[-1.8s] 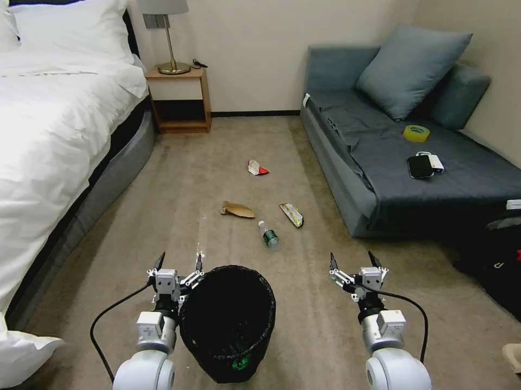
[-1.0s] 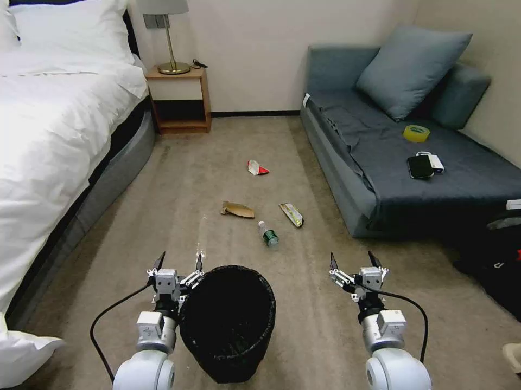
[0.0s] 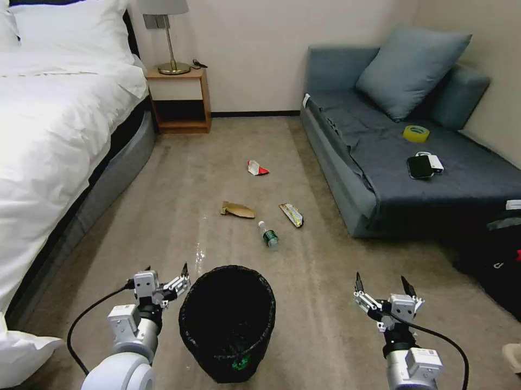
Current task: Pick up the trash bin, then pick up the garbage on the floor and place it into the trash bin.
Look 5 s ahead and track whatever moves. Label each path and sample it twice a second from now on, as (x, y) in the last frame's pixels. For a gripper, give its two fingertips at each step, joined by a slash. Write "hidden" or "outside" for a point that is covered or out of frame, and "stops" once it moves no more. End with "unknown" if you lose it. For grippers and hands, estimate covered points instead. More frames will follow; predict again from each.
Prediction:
black trash bin: (228, 323) (228, 323) (228, 323) (229, 323) (230, 320) (226, 307) (216, 287) (208, 275) (201, 273) (196, 271) (191, 269)
plastic bottle with green label: (269, 236) (269, 236) (269, 236) (269, 236) (269, 236) (269, 236) (269, 236) (269, 236) (269, 238) (270, 248) (271, 272)
yellow and white snack wrapper: (292, 215) (292, 215) (292, 215) (292, 215) (292, 215) (292, 215) (292, 215) (292, 216) (293, 217) (294, 225) (296, 244)
brown paper scrap: (238, 210) (238, 210) (238, 210) (238, 210) (238, 210) (238, 210) (238, 210) (238, 211) (238, 212) (237, 220) (235, 239)
robot's left gripper: (149, 272)/(187, 267) (168, 298)/(204, 294) (171, 308)/(204, 303) (190, 308)/(202, 306) (195, 304)/(196, 304) (195, 288)/(196, 287) (182, 271)/(183, 271) (167, 263)/(168, 262) (161, 264)/(162, 264) (157, 262)/(158, 262) (153, 260)/(154, 260)
robot's right gripper: (403, 280)/(359, 277) (399, 280)/(356, 276) (397, 284)/(355, 279) (398, 285)/(355, 280) (396, 285)/(354, 280) (394, 283)/(352, 280) (387, 276)/(345, 274) (380, 272)/(338, 273) (375, 273)/(333, 275) stops

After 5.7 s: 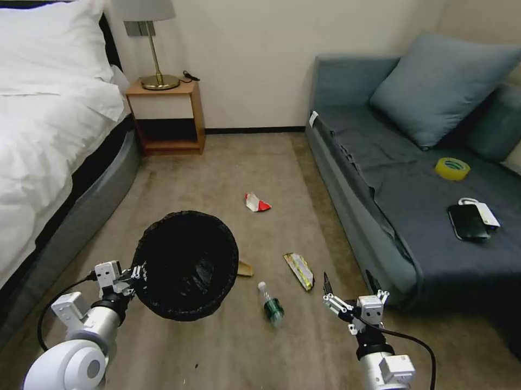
black trash bin: (185, 266) (182, 263) (173, 258) (163, 261) (152, 264) (150, 266) (149, 266) (151, 266) (162, 270) (196, 283) (223, 288)
plastic bottle with green label: (272, 305) (273, 320) (273, 320) (273, 320) (273, 320) (273, 320) (272, 320) (272, 313) (276, 281) (262, 238) (235, 240)
yellow and white snack wrapper: (300, 271) (301, 282) stops
brown paper scrap: (233, 266) (232, 276) (232, 276) (232, 276) (232, 276) (232, 276) (232, 276) (232, 276) (232, 276) hidden hidden
robot's left gripper: (145, 258)/(147, 258) (143, 256)/(145, 255) (134, 251)/(135, 250) (125, 253)/(127, 253) (113, 259)/(114, 259) (111, 261)/(112, 260) (110, 261)/(112, 261) (113, 261)/(115, 260) (121, 263)/(122, 262) (165, 275)/(166, 274) (197, 277)/(198, 277)
robot's right gripper: (367, 274)/(326, 277) (353, 276)/(314, 279) (314, 287)/(282, 293) (295, 287)/(268, 292) (284, 304)/(259, 313) (282, 311)/(259, 323) (282, 316)/(261, 328) (273, 317)/(264, 322) (286, 279)/(281, 281) (278, 221)/(272, 223) (218, 246)/(212, 251)

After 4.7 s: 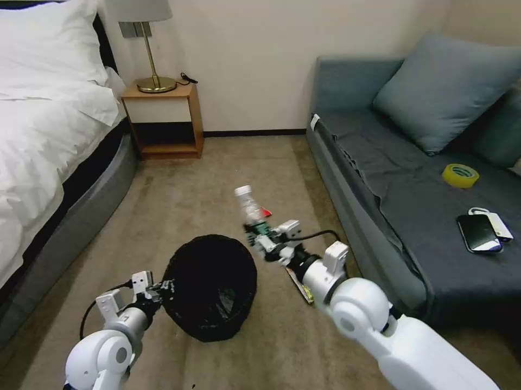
black trash bin: (210, 288) (231, 289) (229, 287) (217, 283) (205, 279) (194, 275) (184, 272) (182, 271) stops
plastic bottle with green label: (256, 221) (221, 253) (218, 268) (220, 289) (211, 291) (200, 287) (192, 283) stops
yellow and white snack wrapper: (301, 282) (301, 282) (301, 282) (301, 282) (301, 282) (301, 282) (301, 282) (301, 284) (302, 292) (303, 301) (305, 309)
brown paper scrap: hidden hidden hidden hidden hidden hidden (232, 276) (232, 278) (229, 286) (229, 295) (229, 303)
robot's left gripper: (176, 277)/(178, 276) (201, 277)/(202, 277) (194, 275)/(195, 275) (186, 273)/(187, 273) (157, 265)/(158, 265) (145, 266)/(146, 265) (147, 265)/(148, 265) (145, 265)/(146, 264) stops
robot's right gripper: (250, 226)/(244, 229) (212, 257)/(206, 263) (226, 266)/(211, 280) (250, 248)/(221, 271) (302, 229)/(268, 245) (341, 241)/(302, 250) (350, 244)/(310, 251) (345, 246)/(306, 253) (342, 248)/(304, 255) stops

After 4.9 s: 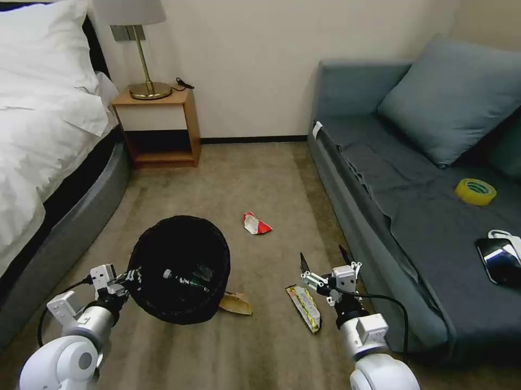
black trash bin: (178, 270) (185, 268) stops
plastic bottle with green label: (187, 282) (192, 280) stops
robot's left gripper: (142, 263)/(143, 263) (148, 261)/(149, 260) stops
robot's right gripper: (341, 249)/(303, 257) (334, 252)/(299, 258) (336, 271)/(308, 276) (327, 296)/(304, 302) (330, 301)/(308, 310) (329, 306)/(308, 316) (324, 310)/(303, 321) (321, 311)/(300, 323) (320, 312)/(302, 323) (316, 314)/(306, 320) (311, 308)/(310, 309)

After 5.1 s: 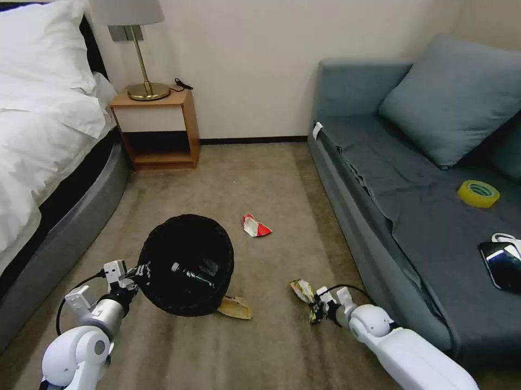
black trash bin: (186, 265) (196, 269) (210, 273) (226, 278) (228, 278) (229, 277) (197, 267) (161, 263) (140, 262) (128, 262) (120, 261)
plastic bottle with green label: (194, 275) (202, 281) (215, 286) (231, 291) (233, 291) (233, 291) (202, 280) (167, 276) (147, 275) (136, 274) (129, 274)
yellow and white snack wrapper: (307, 299) (294, 233) (265, 217) (224, 233) (218, 261) (230, 298) hidden hidden hidden hidden hidden
robot's left gripper: (151, 258)/(152, 258) (161, 260)/(162, 260) (181, 261)/(182, 261) (196, 264)/(197, 264) (194, 263)/(195, 263) (193, 262)/(194, 262) (155, 255)/(156, 254) (120, 257)/(121, 257) (101, 255)/(102, 255) (90, 254)/(91, 254) (78, 255)/(80, 254)
robot's right gripper: (312, 303)/(312, 303) (305, 243)/(305, 243) (256, 201)/(255, 201) (223, 244)/(223, 244) (230, 258)/(222, 270) (238, 253)/(218, 284) (244, 222)/(219, 250) (244, 230)/(220, 249) (230, 274)/(208, 292) (235, 286)/(216, 305) (250, 295)/(234, 315)

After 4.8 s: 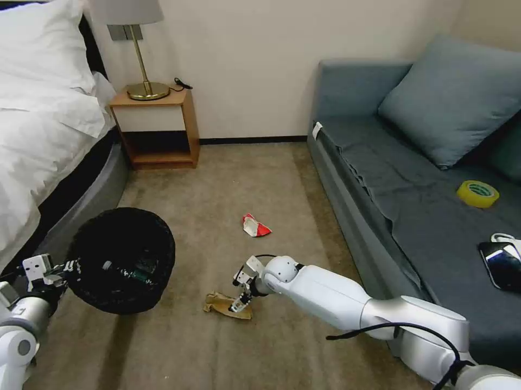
black trash bin: (121, 261) (120, 262) (120, 264) (123, 265) (130, 263) (151, 264) (180, 263) (183, 265) (186, 266) (184, 267) (182, 267)
plastic bottle with green label: (129, 273) (129, 275) (129, 276) (132, 277) (139, 275) (157, 275) (189, 278) (193, 281) (198, 284) (195, 284) (192, 285)
brown paper scrap: (229, 306) (227, 306) (225, 305) (223, 301) (228, 260) (237, 187) (208, 179) (187, 209) (165, 239) (177, 256) (189, 273)
robot's left gripper: (80, 254)/(82, 254) (79, 258)/(80, 258) (80, 259)/(81, 259) (83, 260)/(85, 260) (93, 257)/(94, 257) (113, 256)/(114, 256) (152, 254)/(153, 254) (158, 258)/(159, 258) (154, 259)/(155, 258) (152, 258)/(153, 258) (148, 259)/(149, 259)
robot's right gripper: (246, 289)/(230, 309) (250, 301)/(235, 322) (244, 305)/(235, 317) (239, 309)/(238, 309) (240, 269)/(240, 269) (256, 199)/(256, 199) (211, 200)/(211, 200) (182, 249)/(181, 249) (190, 254)/(182, 260) (198, 248)/(174, 266) (216, 237)/(187, 258)

